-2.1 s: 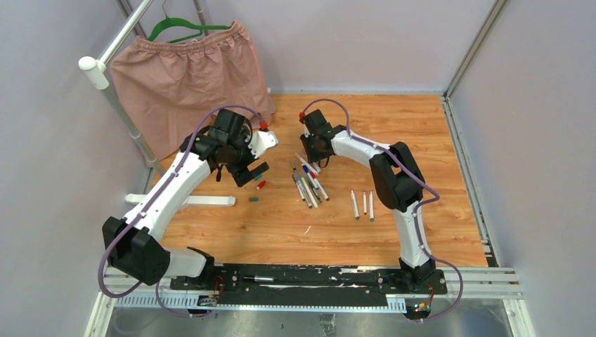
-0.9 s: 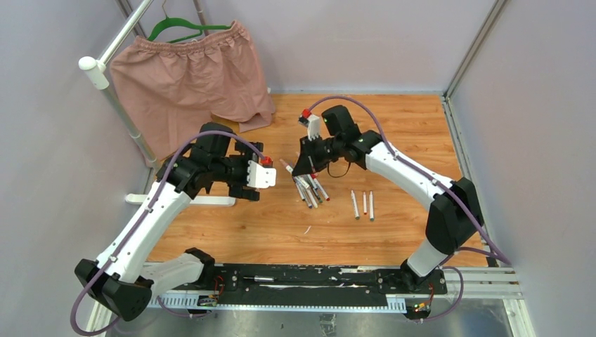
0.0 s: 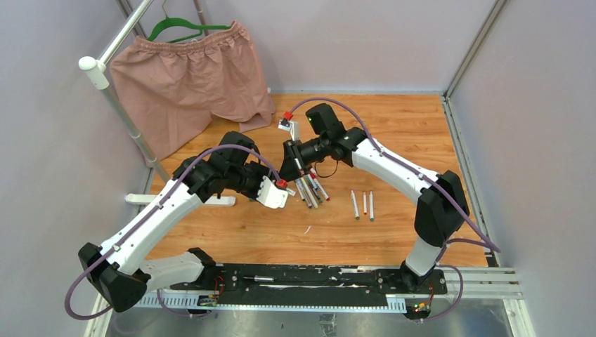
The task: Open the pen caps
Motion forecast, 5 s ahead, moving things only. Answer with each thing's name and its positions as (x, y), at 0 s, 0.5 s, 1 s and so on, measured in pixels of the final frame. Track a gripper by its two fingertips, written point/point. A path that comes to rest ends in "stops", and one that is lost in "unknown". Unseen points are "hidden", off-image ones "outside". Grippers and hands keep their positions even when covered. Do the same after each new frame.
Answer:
white pen with grey tip: (281, 186) (281, 186) (280, 185) (282, 188) (282, 188) (284, 189) (294, 192) (319, 203) (352, 198) stops
robot's left gripper: (270, 176)/(266, 188) (266, 179)/(265, 182) (265, 177)/(264, 180) (267, 172)/(263, 186) (266, 177)/(264, 184) (265, 177)/(264, 179) (263, 170)/(262, 172) (241, 168)/(240, 170) (249, 184)/(250, 186) (252, 190)/(252, 192) (253, 190)/(254, 196)
robot's right gripper: (276, 184)/(276, 184) (272, 186)/(275, 185) (270, 189)/(271, 189) (274, 192)/(274, 191) (273, 192)/(274, 191) (275, 190)/(276, 190) (288, 196)/(289, 196) (315, 203)/(316, 202) (349, 202)/(351, 201) (350, 198)/(356, 197) (348, 189)/(354, 188)

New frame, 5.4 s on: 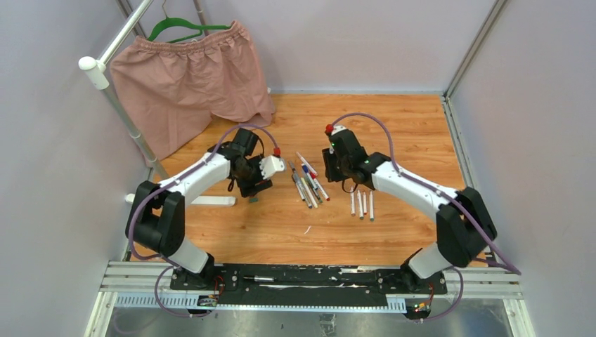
white pen with pink tip: (305, 164) (305, 164) (307, 163) (310, 162) (311, 156) (306, 160) (288, 189) (282, 197) stops
pink pen cap: (299, 155) (299, 155) (300, 154) (302, 153) (303, 145) (296, 148) (273, 179) hidden hidden hidden hidden
robot's left gripper: (251, 178)/(255, 194) (237, 139)/(249, 165) (233, 142)/(249, 166) (231, 142)/(247, 165) (231, 141)/(247, 166) (243, 155)/(247, 185) (266, 166)/(259, 195) (268, 175)/(262, 192) (264, 184)/(263, 187) stops
robot's right gripper: (327, 174)/(334, 172) (305, 166)/(312, 163) (303, 162)/(310, 159) (308, 160)/(310, 159) (310, 153)/(312, 152) (305, 158)/(307, 157) (281, 191)/(282, 190) (276, 194)/(276, 194) (271, 194)/(271, 194) stops

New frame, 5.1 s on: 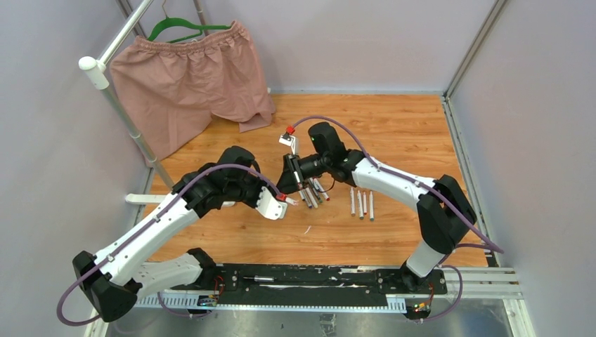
white pen with pink tip: (281, 197) (302, 213) (332, 198) (342, 199) (346, 202) stops
robot's left gripper: (263, 182)/(262, 185) (249, 167)/(249, 170) (256, 180)/(255, 183) (259, 194)/(259, 197) (260, 192)/(260, 197) (259, 174)/(261, 191) (239, 146)/(249, 168) (232, 150)/(245, 173) stops
robot's right gripper: (273, 198)/(273, 198) (295, 216)/(295, 215) (333, 195)/(334, 194) (345, 198)/(347, 198) (343, 196)/(348, 195) (334, 181)/(340, 180) (316, 181)/(321, 179) (317, 185)/(321, 184) (319, 188)/(324, 187) stops

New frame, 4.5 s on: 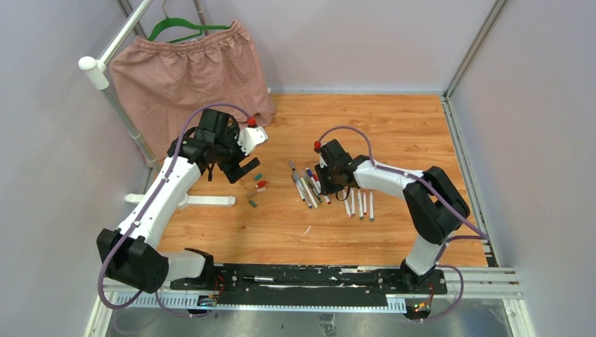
white pen with red tip: (321, 189) (320, 187) (322, 186) (313, 179) (298, 187) (282, 197) (276, 200) (277, 199) (278, 199) (286, 203) (310, 201)
red pen cap: (316, 178) (314, 176) (316, 175) (304, 167) (285, 175) hidden hidden hidden hidden hidden hidden
robot's left gripper: (232, 151)/(245, 174) (232, 152)/(246, 174) (236, 160)/(247, 184) (236, 160)/(242, 189) (246, 166)/(244, 197) (264, 177)/(255, 203) (263, 184)/(258, 196) (258, 186)/(257, 188) (257, 182)/(257, 185) (263, 182)/(262, 185) (242, 168)/(241, 171)
robot's right gripper: (323, 192)/(327, 190) (321, 190)/(324, 189) (322, 188)/(324, 187) (313, 176)/(315, 175) (295, 189)/(296, 188) (278, 200)/(280, 200) (272, 202)/(274, 201) (268, 200)/(271, 199) (262, 201)/(263, 201) (268, 203)/(269, 203) (291, 217)/(292, 217)

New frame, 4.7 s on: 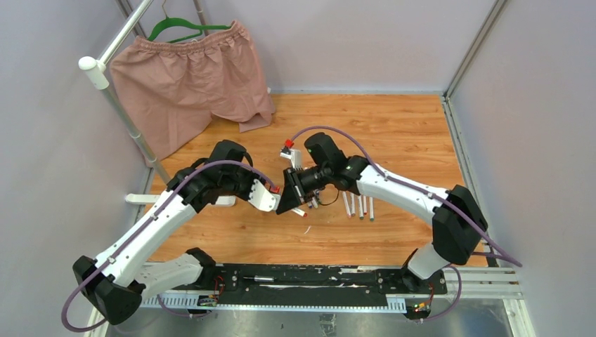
white pen with red tip: (291, 207) (324, 197) (340, 194) (341, 196) stops
white pen with blue tip: hidden (312, 182) (312, 182) (312, 182) (312, 182) (312, 182) (312, 182) (313, 181) (317, 180) (303, 181) (287, 191)
blue pen cap: hidden (307, 172) (307, 172) (307, 172) (307, 172) (307, 172) (307, 172) (307, 172) hidden (283, 174) hidden
robot's left gripper: (253, 175)/(252, 178) (240, 171)/(240, 174) (251, 187)/(251, 190) (258, 194)/(258, 196) (258, 195)/(258, 203) (256, 169)/(259, 185) (231, 142)/(246, 167) (231, 146)/(246, 171) (234, 147)/(249, 172) (253, 162)/(259, 190) (268, 169)/(264, 199)
robot's right gripper: (277, 212)/(278, 211) (308, 198)/(310, 198) (335, 194)/(338, 194) (337, 193)/(340, 193) (338, 194)/(343, 193) (333, 181)/(338, 180) (315, 181)/(320, 180) (312, 181)/(317, 180) (317, 180)/(317, 180) (305, 175)/(305, 175) (285, 189)/(285, 189)

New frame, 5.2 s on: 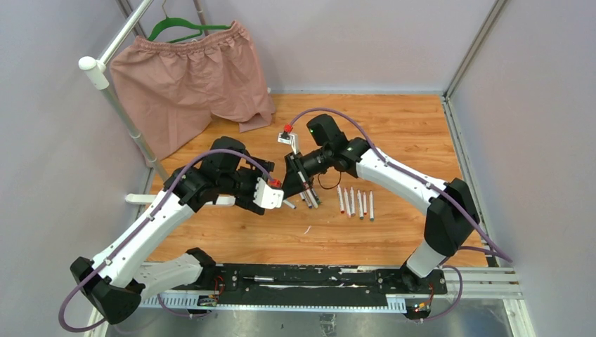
white pen with blue tip: (281, 198) (278, 199) (277, 198) (279, 195) (291, 194) (317, 194) (343, 194) (350, 195) stops
green pen cap: hidden hidden hidden hidden (252, 203) (252, 203) (252, 203) (249, 208) (245, 215) stops
robot's left gripper: (270, 169)/(264, 197) (267, 188)/(264, 195) (265, 187)/(264, 190) (265, 183)/(264, 186) (273, 177)/(272, 180) (249, 165)/(248, 168) (253, 192)/(254, 194) (254, 196)/(255, 203) (255, 177)/(259, 198) (238, 152)/(249, 177) (232, 167)/(243, 192)
robot's right gripper: (279, 198)/(279, 198) (276, 198)/(276, 198) (272, 199)/(274, 198) (270, 199)/(270, 199) (283, 196)/(283, 196) (311, 207)/(311, 207) (352, 191)/(353, 191) (349, 187)/(352, 187) (348, 187)/(352, 186) (317, 175)/(323, 172) (311, 184)/(316, 182)

